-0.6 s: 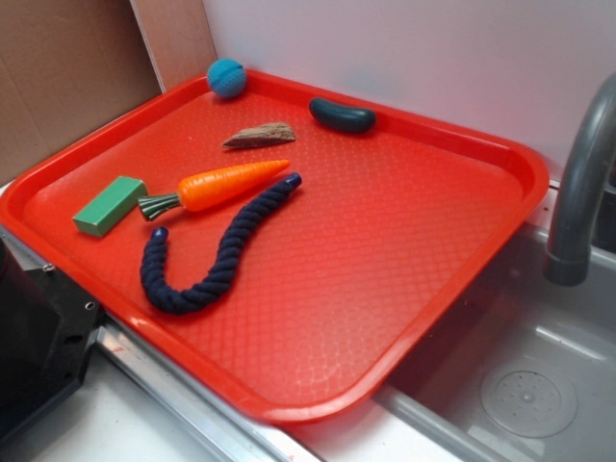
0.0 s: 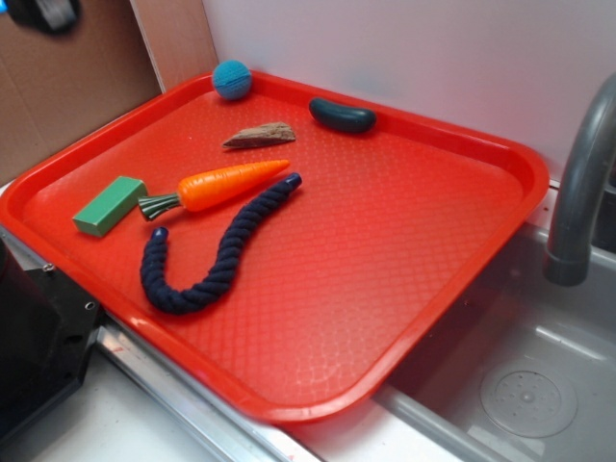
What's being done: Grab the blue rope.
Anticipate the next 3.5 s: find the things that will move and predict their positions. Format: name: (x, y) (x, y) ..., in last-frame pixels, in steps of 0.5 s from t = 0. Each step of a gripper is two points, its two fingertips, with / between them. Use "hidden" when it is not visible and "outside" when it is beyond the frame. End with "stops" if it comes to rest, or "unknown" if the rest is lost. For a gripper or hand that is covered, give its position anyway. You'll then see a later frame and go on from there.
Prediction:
dark blue rope: (216, 256) (216, 256) (216, 256) (216, 256) (220, 259) (226, 263) (219, 225) (195, 127)
orange toy carrot: (216, 189) (216, 189) (216, 189) (216, 189) (222, 174) (229, 156) (234, 144) (236, 142)
robot's right gripper: (6, 1)/(60, 18) (143, 140)/(198, 146) (216, 193)/(286, 196) (213, 195)/(287, 198) (216, 233)/(285, 233) (239, 269)/(296, 270) (242, 266)/(273, 268) (203, 134)/(228, 133)

